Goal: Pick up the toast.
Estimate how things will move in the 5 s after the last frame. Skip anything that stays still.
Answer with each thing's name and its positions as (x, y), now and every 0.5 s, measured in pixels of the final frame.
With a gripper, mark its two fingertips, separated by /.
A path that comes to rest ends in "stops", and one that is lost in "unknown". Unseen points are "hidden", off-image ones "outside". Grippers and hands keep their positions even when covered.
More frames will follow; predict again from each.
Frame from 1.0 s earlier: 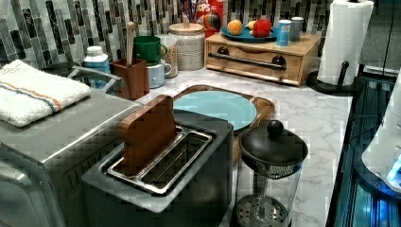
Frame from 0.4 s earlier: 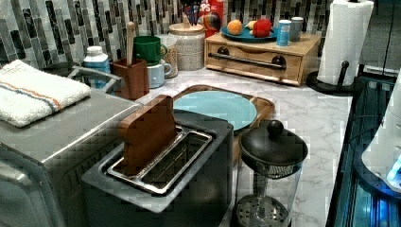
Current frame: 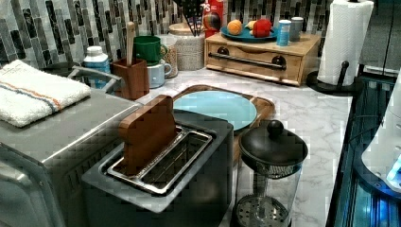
brown toast slice: (149, 138) (149, 138) (149, 138) (149, 138) (149, 138) (149, 138) (149, 138) (147, 135) (136, 119) (133, 92) (129, 52)
black gripper with blue fingers: (194, 36)/(197, 36) (178, 43)/(183, 43) (159, 47)/(178, 48) (137, 45)/(185, 50) (127, 66)/(180, 71) (121, 89)/(172, 99) (140, 117)/(185, 127) (160, 128)/(175, 133) (152, 112)/(160, 115) (150, 88)/(159, 91) (145, 51)/(153, 54)

